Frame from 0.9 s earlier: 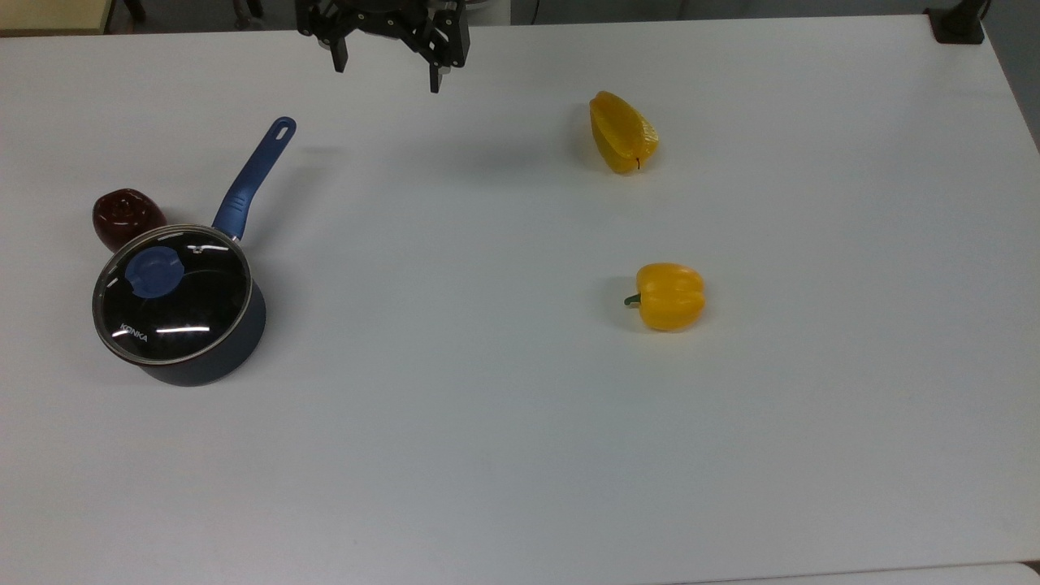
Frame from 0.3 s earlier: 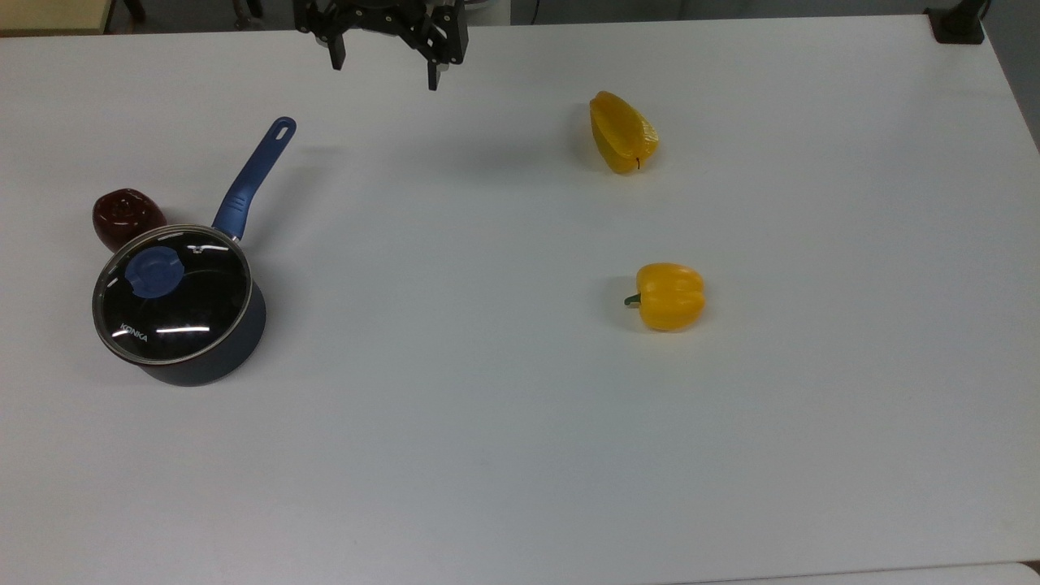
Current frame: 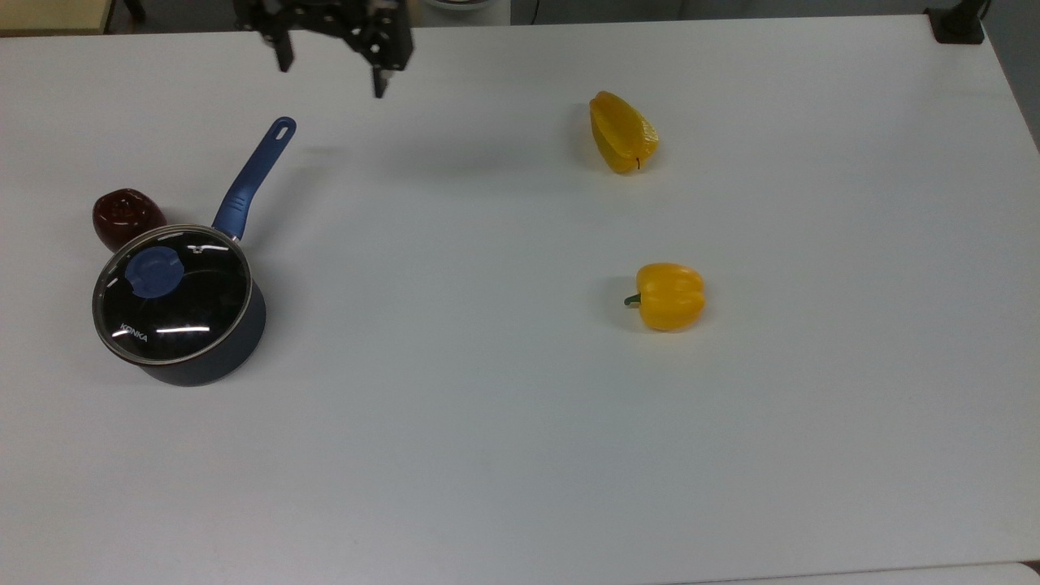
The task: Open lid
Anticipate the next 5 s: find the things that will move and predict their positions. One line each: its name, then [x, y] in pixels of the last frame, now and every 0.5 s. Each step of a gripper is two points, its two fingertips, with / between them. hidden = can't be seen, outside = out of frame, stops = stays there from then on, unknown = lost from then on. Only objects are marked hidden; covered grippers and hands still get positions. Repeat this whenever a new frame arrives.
glass lid with blue knob: [171, 294] [171, 294] [171, 294] [171, 294] [173, 296] [169, 291] [199, 278] [352, 285] [473, 299] [498, 314] [499, 318]
gripper: [287, 73]/[372, 95] [161, 126]/[236, 158] [128, 206]/[196, 239] [123, 258]/[188, 290] [132, 270]/[186, 296] [138, 275]/[183, 297] [133, 232]/[179, 256] [332, 258]/[379, 283] [466, 274]/[512, 295] [477, 299]/[522, 317] [480, 300]/[527, 319]

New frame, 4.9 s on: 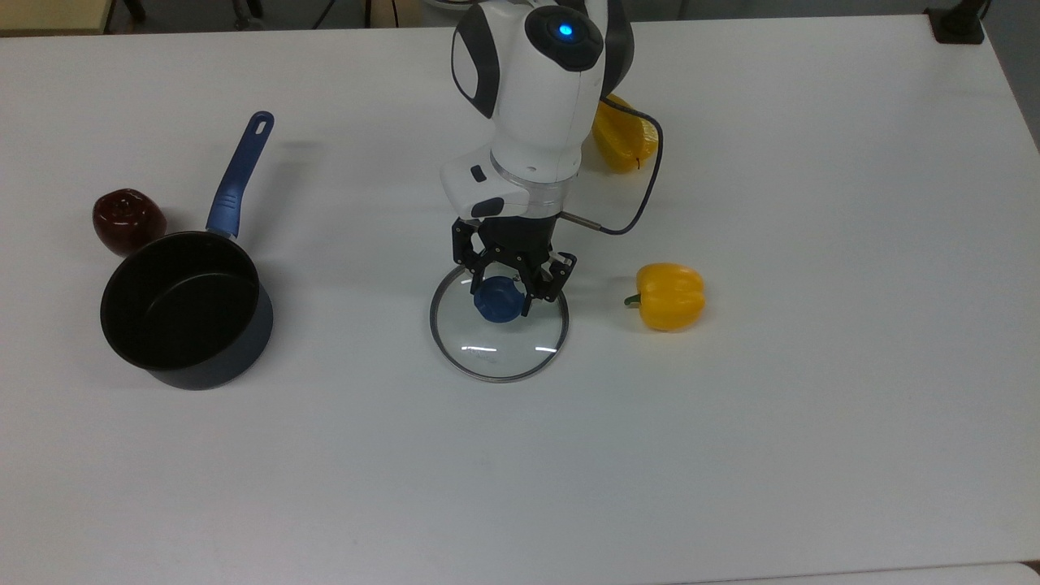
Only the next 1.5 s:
gripper: [479, 301]/[524, 319] [473, 287]/[540, 314] [426, 187]/[502, 209] [332, 38]/[418, 52]

